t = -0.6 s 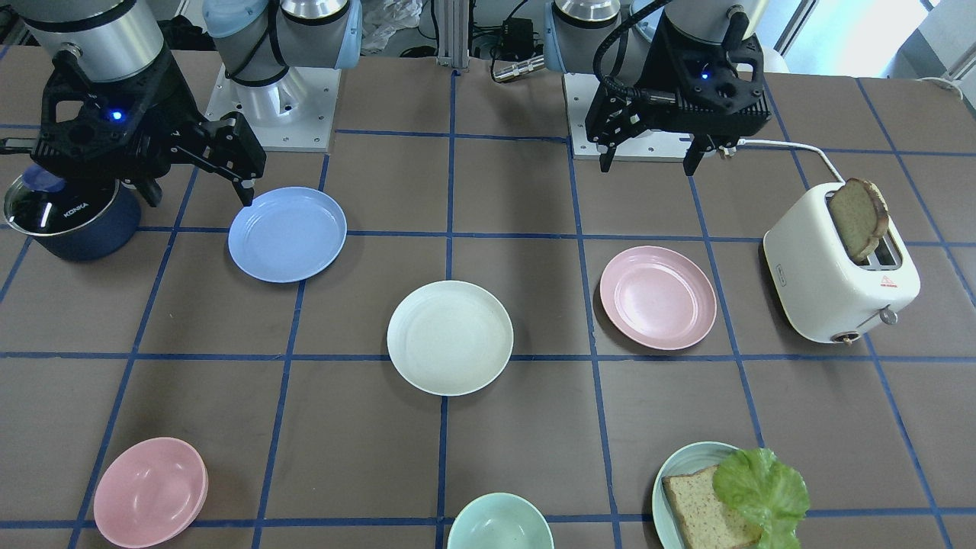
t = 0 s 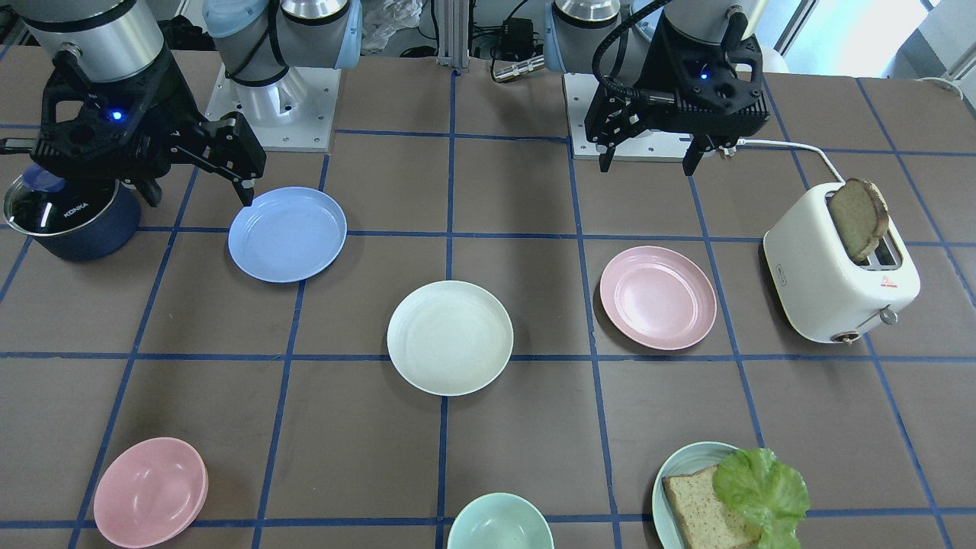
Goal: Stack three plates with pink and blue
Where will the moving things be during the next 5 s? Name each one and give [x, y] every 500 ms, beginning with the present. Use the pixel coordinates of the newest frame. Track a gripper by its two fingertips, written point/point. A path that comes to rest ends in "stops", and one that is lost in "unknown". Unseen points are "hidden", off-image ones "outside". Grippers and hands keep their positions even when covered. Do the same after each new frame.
pink plate: [657, 297] [657, 297] [657, 297] [657, 297] [657, 297] [657, 297] [657, 297] [660, 302] [667, 315] [672, 324] [675, 330]
robot's left gripper: [681, 171]/[605, 168] [673, 176]/[600, 174] [650, 217]/[592, 217] [637, 252]/[599, 256] [624, 270]/[594, 276] [616, 289]/[589, 295] [621, 307]/[594, 312] [623, 316]/[598, 320] [617, 321]/[608, 322] stops

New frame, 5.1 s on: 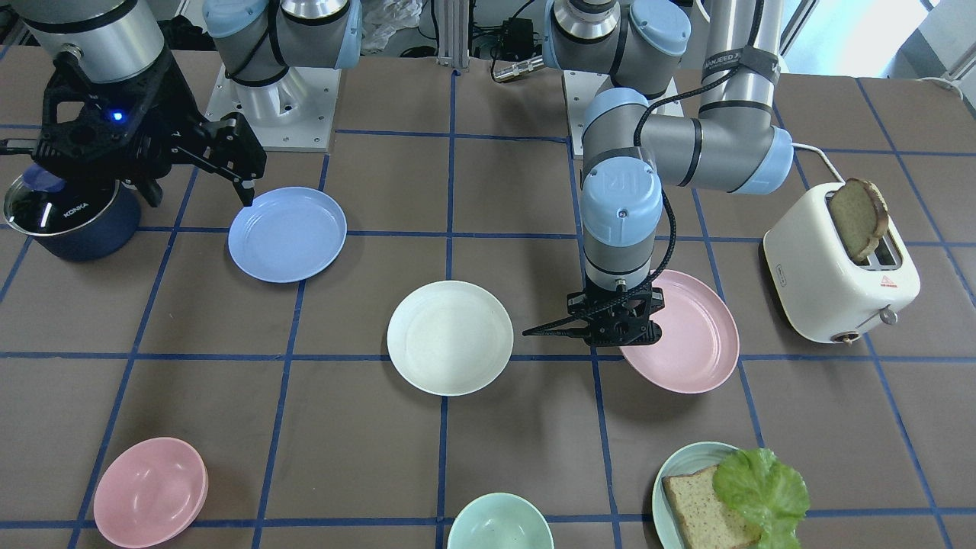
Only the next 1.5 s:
pink plate: [676, 331] [639, 334] [599, 337] [507, 340]
robot's left gripper: [615, 327]/[612, 327] [593, 327]/[590, 327] [520, 322]/[517, 322] [447, 308]/[444, 307]

